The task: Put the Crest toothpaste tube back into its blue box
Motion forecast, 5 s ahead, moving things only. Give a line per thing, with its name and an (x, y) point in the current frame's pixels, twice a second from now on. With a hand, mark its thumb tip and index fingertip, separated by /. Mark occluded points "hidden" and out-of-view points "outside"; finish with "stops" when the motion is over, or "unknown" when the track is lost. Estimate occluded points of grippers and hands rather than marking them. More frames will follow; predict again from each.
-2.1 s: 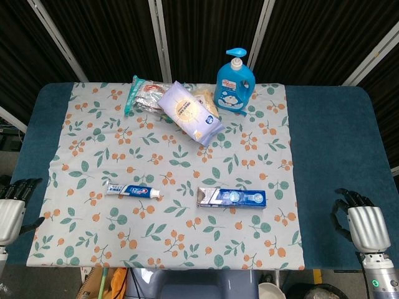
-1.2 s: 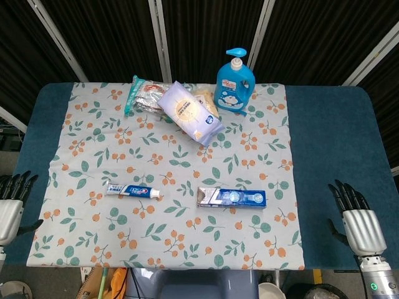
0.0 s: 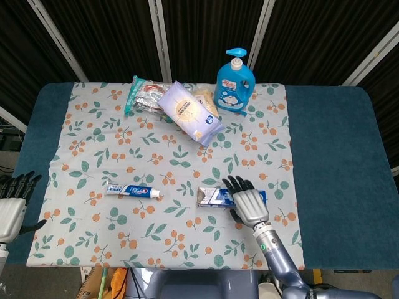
Crest toothpaste tube: (133, 191) (133, 191) (133, 191) (133, 191) (133, 191) (133, 191) (135, 190) (135, 172) (145, 148) (162, 132) (172, 136)
blue toothpaste box: (231, 197) (233, 196) (232, 197) (239, 191) (245, 188) (249, 187) (250, 187) (250, 186) (243, 183) (234, 179) (235, 177)
left hand: (46, 221)/(41, 175) (49, 220)/(44, 174) (54, 217)/(48, 173) (77, 200)/(82, 166) (101, 199)/(108, 170) (121, 199)/(130, 175) (126, 198)/(137, 178) (126, 180)/(138, 161) (136, 154)/(150, 137) (153, 136)/(168, 122) (162, 139)/(181, 127)
right hand: (231, 209)/(223, 179) (236, 206)/(231, 184) (235, 206)/(233, 188) (245, 201)/(243, 183) (250, 198)/(249, 180) (254, 197)/(252, 179) (255, 197)/(254, 179) (255, 197)/(254, 178) (247, 195)/(248, 175) (237, 190)/(240, 171) (237, 186)/(243, 166)

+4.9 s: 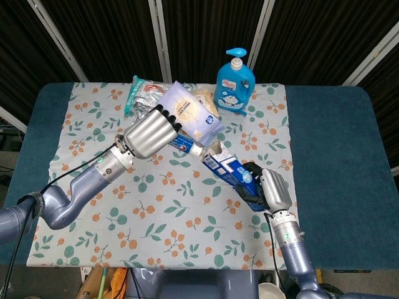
Crest toothpaste tube: (170, 136) (177, 134) (183, 134) (181, 143) (179, 146) (189, 150) (206, 154) (223, 146) (232, 133) (246, 123) (280, 108)
blue toothpaste box: (236, 176) (233, 180) (229, 191) (229, 191) (229, 191) (229, 192) (232, 189) (235, 182) (236, 176) (245, 168) (270, 151)
left hand: (161, 140)/(179, 128) (169, 138)/(189, 126) (175, 138)/(195, 128) (173, 146)/(193, 137) (171, 149)/(191, 140) (183, 153)/(204, 146) (201, 157)/(225, 153) (220, 151)/(248, 149) (232, 145)/(264, 138) (227, 147)/(261, 121) (174, 153)/(203, 112)
right hand: (238, 185)/(244, 166) (234, 190)/(240, 169) (232, 200)/(236, 179) (232, 200)/(236, 179) (232, 201)/(236, 181) (230, 200)/(235, 180) (231, 195)/(238, 175) (234, 186)/(244, 167) (237, 180)/(249, 162) (246, 174)/(260, 158) (269, 163)/(284, 149)

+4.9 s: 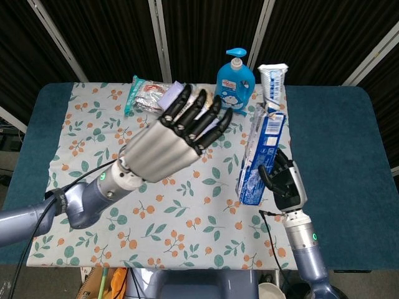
Crest toothpaste tube: (267, 113) (317, 93) (318, 93) (345, 90) (350, 93) hidden hidden hidden hidden hidden hidden
blue toothpaste box: (261, 155) (296, 137) (296, 137) (314, 133) (319, 139) (310, 143) (286, 160) (272, 182) (262, 197) (261, 205) (252, 217)
left hand: (201, 149)/(231, 109) (89, 169)/(109, 128) (72, 190)/(75, 165) (76, 206)/(82, 181) (76, 206)/(83, 181) (76, 206)/(82, 181) (77, 207)/(84, 181) (76, 207)/(82, 182) (75, 207)/(80, 182) (74, 206)/(79, 181) (70, 209)/(73, 176)
right hand: (261, 166)/(276, 151) (292, 151)/(310, 143) (292, 151)/(309, 143) (308, 149)/(326, 147) (310, 158)/(332, 153) (307, 156)/(326, 156) (279, 166)/(304, 159) (267, 189)/(279, 172) (261, 206)/(262, 186) (260, 214)/(258, 194) (273, 221)/(264, 181)

